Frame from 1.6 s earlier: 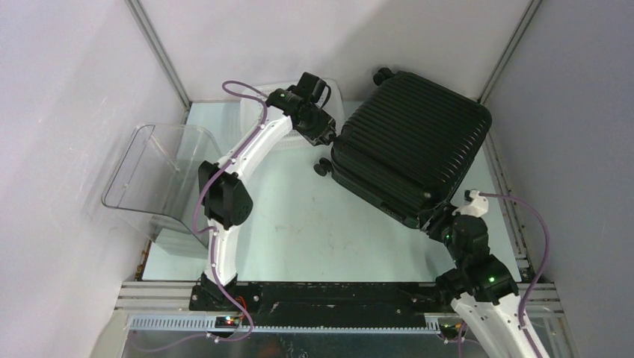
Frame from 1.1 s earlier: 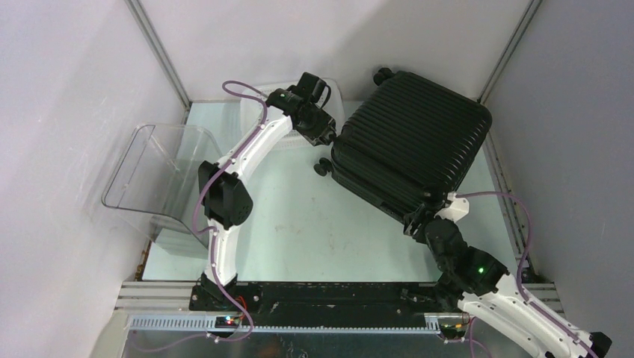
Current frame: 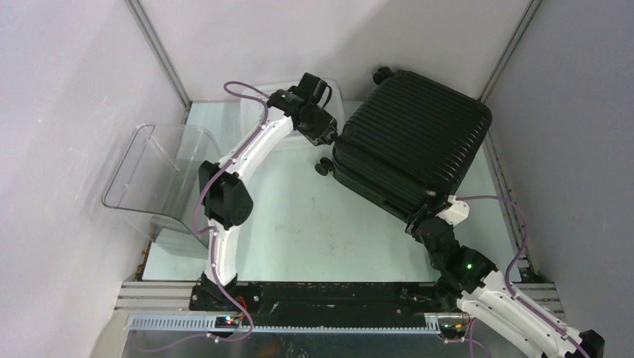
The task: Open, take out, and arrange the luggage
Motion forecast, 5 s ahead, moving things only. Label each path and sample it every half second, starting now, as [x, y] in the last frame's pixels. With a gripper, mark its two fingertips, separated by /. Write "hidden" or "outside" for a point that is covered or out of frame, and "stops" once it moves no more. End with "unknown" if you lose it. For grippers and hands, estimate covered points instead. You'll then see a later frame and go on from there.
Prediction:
left gripper: [337, 132]/[328, 144] [339, 132]/[330, 145] [342, 133]/[332, 145] [340, 133]/[330, 145] [337, 132]/[326, 145] [331, 148]/[317, 163] [326, 164]/[310, 182] [349, 174]/[335, 191] [369, 176]/[355, 192] [374, 177]/[361, 192] [374, 177]/[361, 191]
right gripper: [407, 226]/[420, 212] [415, 225]/[426, 213] [424, 224]/[433, 215] stops

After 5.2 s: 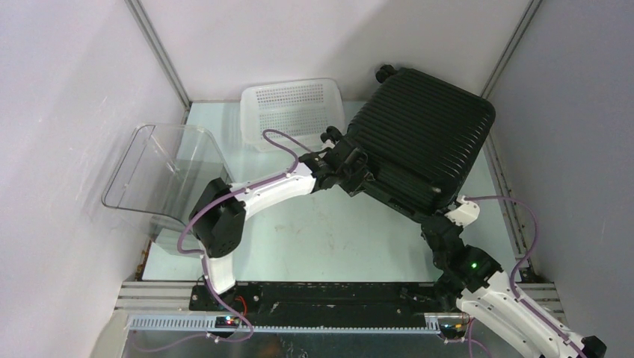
black ribbed hard-shell suitcase: [416, 145] [413, 143] [406, 142] [404, 144] [402, 145] [401, 150] [400, 152] [403, 153] [408, 155] [404, 154] [401, 153]
left gripper: [374, 177]/[362, 191] [353, 177]/[348, 192] [343, 167]/[346, 185] [343, 155]/[348, 178] [329, 131]/[331, 149] [321, 118]/[316, 131] [326, 121]/[318, 135] [330, 124]/[322, 138] [333, 126]/[325, 141] [330, 124]/[322, 139] [326, 122]/[318, 137]
right gripper: [422, 223]/[431, 215] [425, 219]/[432, 211] [414, 219]/[421, 212] [409, 219]/[416, 214] [404, 220]/[411, 216] [398, 225]/[405, 221] [397, 229]/[404, 225] [404, 230]/[411, 227] [413, 231]/[420, 228] [413, 229]/[421, 224] [411, 226]/[420, 220]

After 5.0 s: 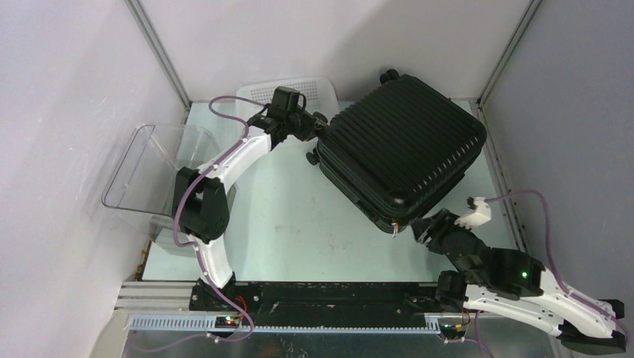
black ribbed hard-shell suitcase: [400, 153] [400, 153] [400, 153] [400, 153] [403, 153] [412, 154] [420, 155] [428, 155] [428, 155] [427, 155] [421, 149]
left gripper: [326, 122]/[318, 136] [326, 122]/[318, 136] [326, 122]/[318, 136] [326, 122]/[318, 137] [329, 122]/[321, 137] [341, 117]/[332, 131] [352, 111]/[342, 126] [358, 107]/[348, 122] [327, 125]/[322, 140] [337, 156]/[333, 171] [345, 179]/[340, 191]
right gripper: [411, 225]/[420, 220] [395, 235]/[406, 220] [390, 234]/[401, 221] [395, 230]/[405, 222] [409, 229]/[417, 222] [412, 231]/[419, 225] [415, 233]/[422, 227] [419, 236]/[426, 230] [418, 236]/[425, 230] [410, 235]/[417, 228] [390, 227]/[397, 218]

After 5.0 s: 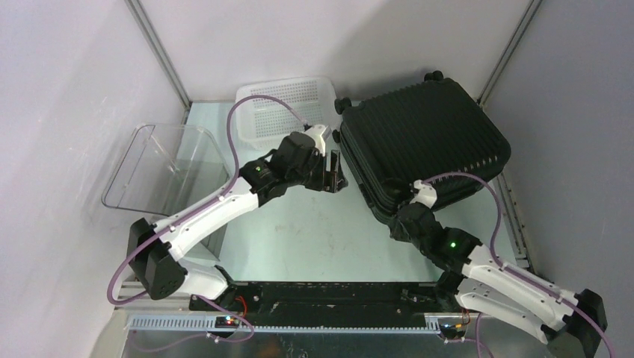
left gripper: [345, 179]/[340, 191] [355, 191]/[348, 199] [363, 188]/[358, 197] [362, 192]/[356, 200] [363, 193]/[356, 201] [367, 191]/[360, 199] [366, 193]/[360, 200] [371, 193]/[365, 201] [374, 195]/[368, 202] stops

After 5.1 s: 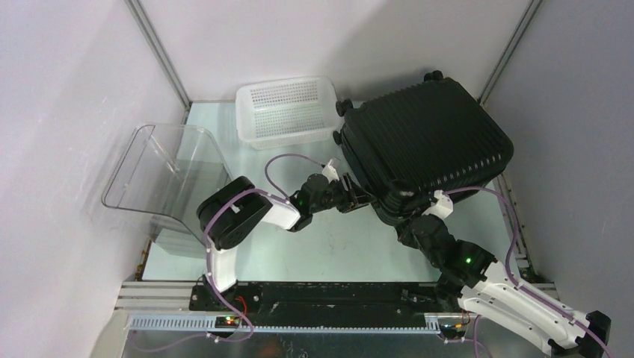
left gripper: [376, 198]/[371, 204] [377, 199]/[372, 205] [377, 199]/[372, 205] [378, 199]/[373, 204] [379, 199]/[374, 204] [377, 197]/[371, 202] [372, 194]/[366, 199] [368, 193]/[362, 199] [360, 197]/[354, 205] stops
right gripper: [396, 228]/[404, 221] [396, 228]/[404, 221] [398, 228]/[406, 221] [400, 228]/[408, 221] [403, 228]/[411, 221] [418, 225]/[427, 217] [440, 220]/[449, 211] [436, 219]/[445, 210] [414, 217]/[422, 208] [399, 215]/[407, 206] [398, 215]/[406, 207]

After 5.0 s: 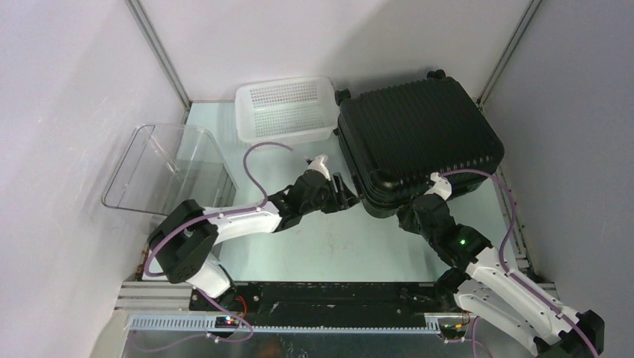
left gripper: [361, 197]/[355, 205] [363, 194]/[357, 203] [366, 193]/[360, 202] [370, 194]/[363, 203] [375, 195]/[368, 203] [376, 197]/[368, 204] [373, 200]/[365, 206] [365, 200]/[358, 207] stops
right gripper: [398, 215]/[406, 207] [395, 216]/[403, 208] [393, 218]/[400, 210] [392, 219]/[400, 211] [395, 220]/[403, 212] [408, 220]/[417, 212] [430, 220]/[439, 211] [423, 221]/[432, 212] [394, 229]/[409, 213] [398, 223]/[409, 210] [396, 223]/[407, 209]

